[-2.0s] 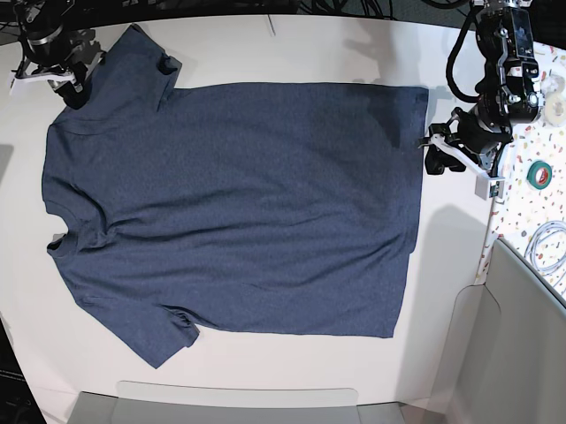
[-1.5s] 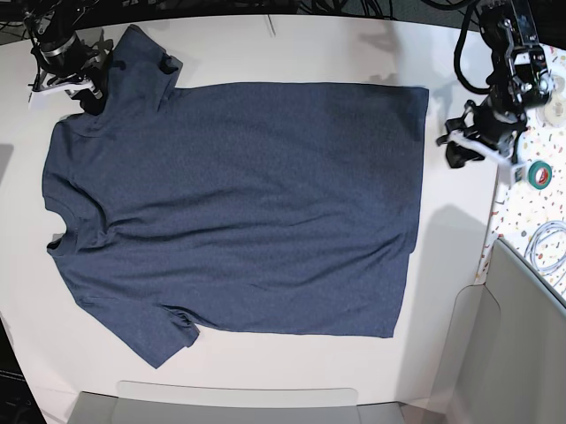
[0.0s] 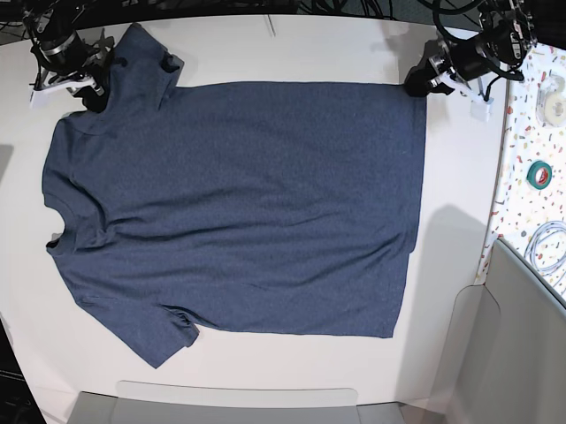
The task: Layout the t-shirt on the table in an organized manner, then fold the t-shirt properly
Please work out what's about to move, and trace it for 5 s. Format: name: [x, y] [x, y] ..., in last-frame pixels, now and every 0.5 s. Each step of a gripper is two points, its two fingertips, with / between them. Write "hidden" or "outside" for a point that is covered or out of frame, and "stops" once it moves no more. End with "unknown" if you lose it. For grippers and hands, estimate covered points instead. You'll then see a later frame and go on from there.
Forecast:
navy blue t-shirt: [227, 204] [226, 198] [225, 190] [223, 178] [222, 195] [222, 212] [225, 222] stops
robot's left gripper: [407, 79]/[405, 81] [409, 73]/[409, 74] [412, 67]/[411, 68] [409, 63]/[408, 63] [409, 112]/[408, 112] [411, 172]/[410, 172] [427, 187]/[426, 187] [428, 192]/[427, 193] [428, 202]/[428, 202] [426, 183]/[425, 184] [432, 175]/[422, 184]
robot's right gripper: [112, 96]/[111, 96] [110, 76]/[110, 76] [107, 58]/[107, 57] [106, 41]/[105, 41] [94, 123]/[94, 123] [118, 178]/[118, 178] [95, 179]/[95, 179] [87, 191]/[87, 191] [99, 190]/[99, 190] [108, 197]/[108, 197] [108, 188]/[107, 187]

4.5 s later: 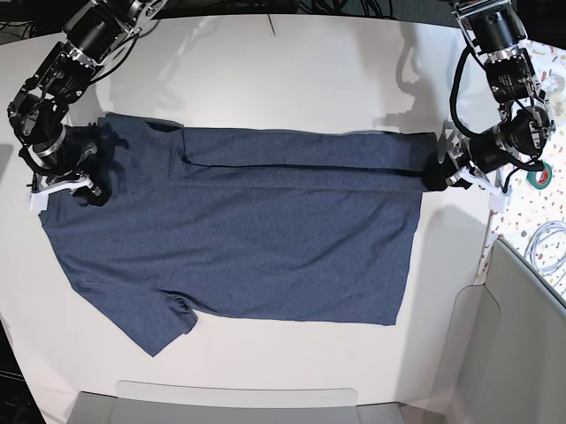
navy blue t-shirt: [225, 224] [225, 224] [225, 224] [225, 224] [225, 224] [225, 224] [225, 224] [225, 224] [232, 219] [241, 171] [241, 144]
robot's left gripper: [426, 183]/[425, 184] [432, 175]/[422, 184] [432, 163]/[422, 172] [430, 151]/[419, 159] [429, 147]/[419, 155] [429, 144]/[419, 152] [472, 138]/[464, 149] [416, 136]/[407, 145] [423, 146]/[422, 146] [450, 82]/[450, 83] [444, 60]/[444, 61]
robot's right gripper: [108, 197]/[108, 197] [108, 188]/[107, 187] [94, 207]/[84, 189] [86, 156]/[83, 142] [52, 126]/[57, 108] [61, 157]/[62, 138] [62, 147]/[62, 146] [63, 147]/[63, 146] [63, 145]/[63, 144] [68, 81]/[68, 80] [66, 67]/[66, 66]

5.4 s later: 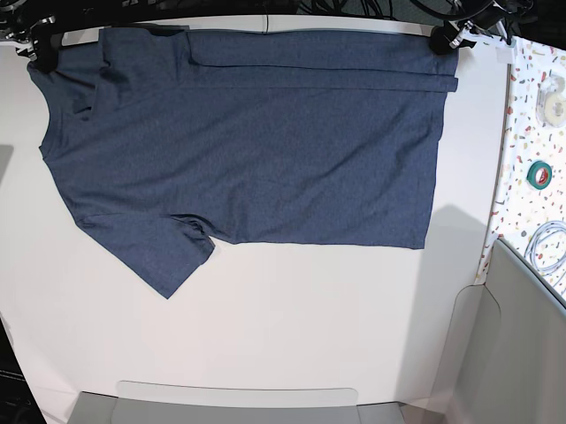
robot's left gripper: [438, 45]/[437, 46] [439, 45]/[437, 47] [455, 48]/[451, 54] [497, 110]/[492, 114] [463, 140]/[456, 142] [465, 146]/[458, 149] [465, 146]/[458, 148] [467, 155]/[460, 157] [455, 206]/[445, 215] [447, 216]/[438, 227] [413, 220]/[403, 230]
robot's right gripper: [56, 68]/[56, 67] [56, 68]/[56, 67] [54, 77]/[53, 67] outside [44, 224]/[32, 222] [77, 212]/[63, 212] [86, 213]/[74, 210] [94, 213]/[93, 213] stops

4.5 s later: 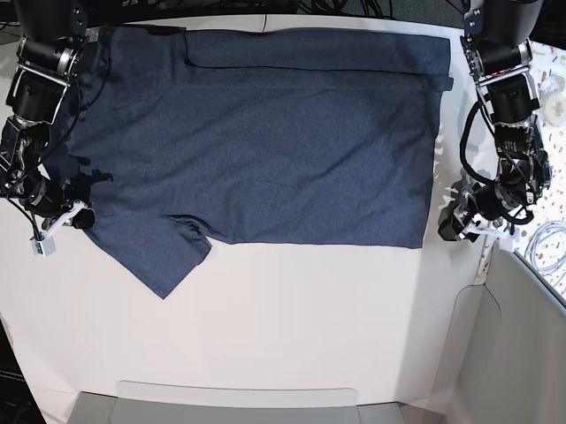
navy blue t-shirt: [234, 139] [235, 139] [235, 139] [236, 133] [238, 124] [239, 110] [238, 99] [237, 95] stops
robot's left gripper: [447, 216]/[438, 227] [413, 220]/[403, 230] [406, 224]/[406, 225] [412, 220]/[411, 221] [433, 205]/[432, 205] [449, 180]/[448, 180] [443, 144]/[442, 145] [443, 134]/[442, 134] [449, 121]/[434, 124] [444, 120]/[430, 123] [444, 120]/[429, 124]
robot's right gripper: [96, 211]/[95, 211] [98, 212]/[97, 212] [98, 212]/[97, 212] [105, 211]/[104, 211] [83, 199]/[82, 199] [67, 176]/[66, 177] [60, 145]/[58, 145] [73, 125]/[71, 125] [57, 124]/[41, 123] [80, 181]/[66, 179] [120, 195]/[107, 192]

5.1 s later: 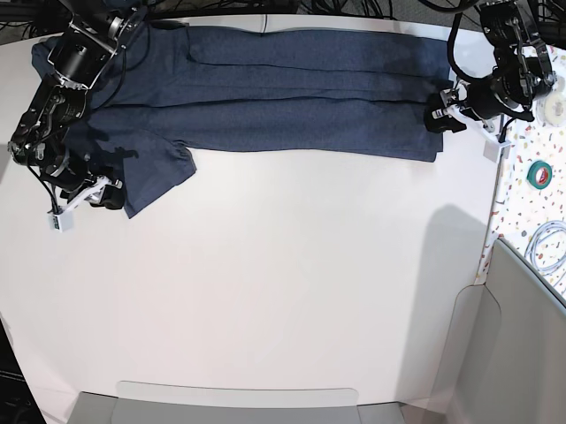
robot's left gripper: [441, 120]/[427, 124] [442, 126]/[427, 130] [442, 126]/[427, 129] [441, 125]/[427, 129] [441, 125]/[427, 129] [435, 123]/[421, 127] [435, 125]/[421, 129] [435, 125]/[421, 129] [430, 124]/[417, 128] [436, 126]/[423, 130] [471, 130]/[459, 136]
robot's right gripper: [125, 195]/[112, 193] [123, 192]/[108, 191] [131, 194]/[116, 194] [135, 201]/[123, 198] [129, 192]/[129, 192] [126, 174]/[125, 174] [169, 101]/[168, 102] [176, 81]/[176, 81] [167, 63]/[166, 64] [162, 63]/[162, 64] [173, 66]/[162, 74]

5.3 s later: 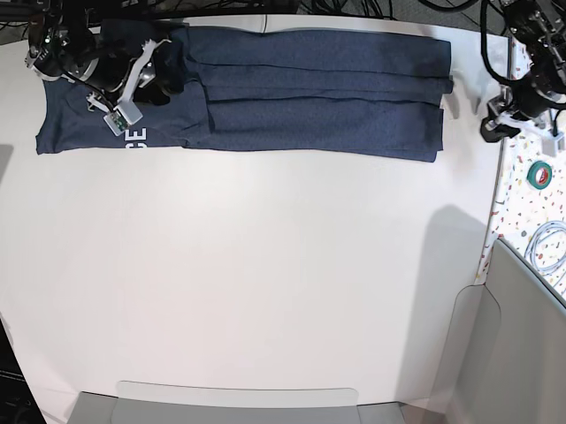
navy blue t-shirt: [238, 89] [238, 89] [238, 89] [238, 89] [238, 89] [238, 89] [238, 88] [238, 87] [230, 88] [209, 91] [192, 90]
robot's left gripper: [490, 130]/[479, 137] [513, 123]/[504, 132] [492, 92]/[487, 104] [435, 102]/[428, 110] [430, 92]/[422, 99] [436, 97]/[427, 104] [416, 90]/[405, 92] [411, 85]/[410, 85] [420, 110]/[419, 110] [350, 103]/[348, 102] [272, 100]/[271, 99]
robot's right gripper: [180, 82]/[169, 90] [197, 130]/[185, 139] [187, 163]/[174, 169] [166, 169]/[153, 174] [159, 166]/[145, 170] [152, 168]/[139, 172] [152, 167]/[139, 171] [152, 167]/[139, 171] [105, 168]/[92, 169] [14, 124]/[4, 119] outside

